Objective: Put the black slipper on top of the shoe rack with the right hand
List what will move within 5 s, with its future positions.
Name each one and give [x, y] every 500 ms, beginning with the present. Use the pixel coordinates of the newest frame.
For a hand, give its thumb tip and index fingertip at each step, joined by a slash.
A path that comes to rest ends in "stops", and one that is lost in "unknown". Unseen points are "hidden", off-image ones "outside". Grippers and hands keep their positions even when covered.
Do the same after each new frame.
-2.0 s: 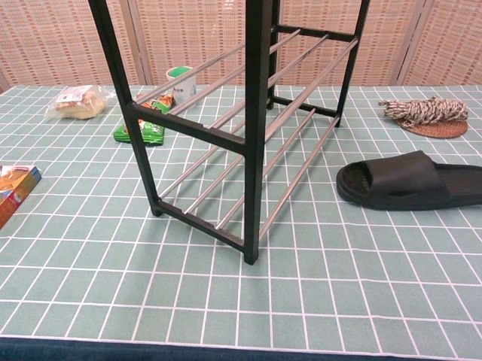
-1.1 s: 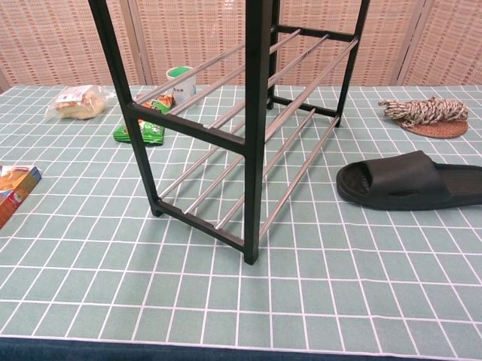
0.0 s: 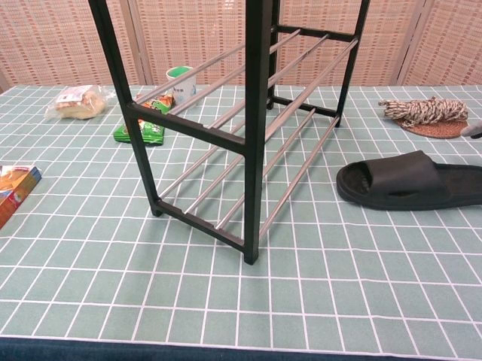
black slipper: [423, 183] [423, 183] [423, 183] [423, 183] [423, 182] [424, 168] [436, 138] [445, 99] [438, 60] [403, 38] [355, 39]
right robot hand: [480, 184]/[461, 133] [480, 197]/[436, 144] [480, 200]/[432, 149] [476, 201]/[425, 153] [462, 200]/[422, 156] [461, 182]/[423, 140] [476, 154]/[443, 109] [480, 115]/[459, 66] [476, 76]/[458, 26] [446, 59]/[426, 8] [390, 58]/[374, 10]

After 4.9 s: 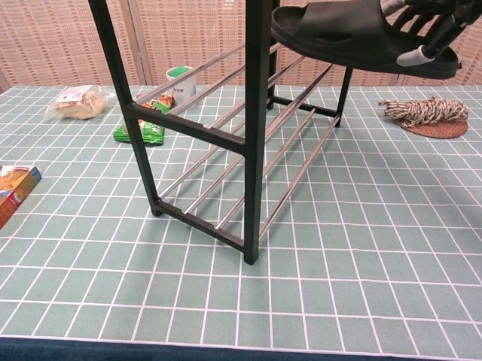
black slipper: [361, 41] [329, 31] [301, 32] [288, 35] [292, 36] [292, 36] [292, 36] [292, 36] [292, 36] [286, 37] [283, 37]
right robot hand: [397, 61]/[380, 12] [363, 48]/[350, 3] [332, 50]/[321, 8] [319, 47]/[307, 4] [333, 51]/[319, 3] [373, 40]/[363, 0] [439, 65]/[410, 14] [421, 77]/[393, 29] [404, 83]/[379, 38] [394, 84]/[368, 35] [401, 81]/[371, 30]

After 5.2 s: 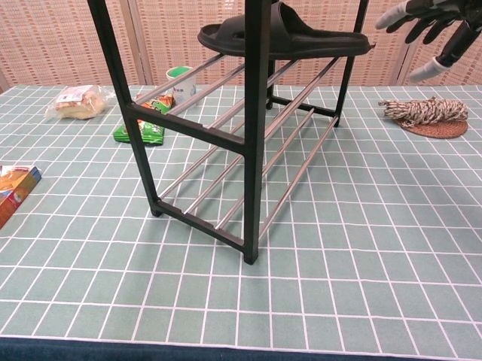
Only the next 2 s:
black slipper: [283, 37] [281, 37] [278, 37] [271, 38] [271, 38]
right robot hand: [409, 78]/[375, 26] [400, 78]/[371, 25] [381, 89]/[355, 37] [385, 88]/[352, 37] outside

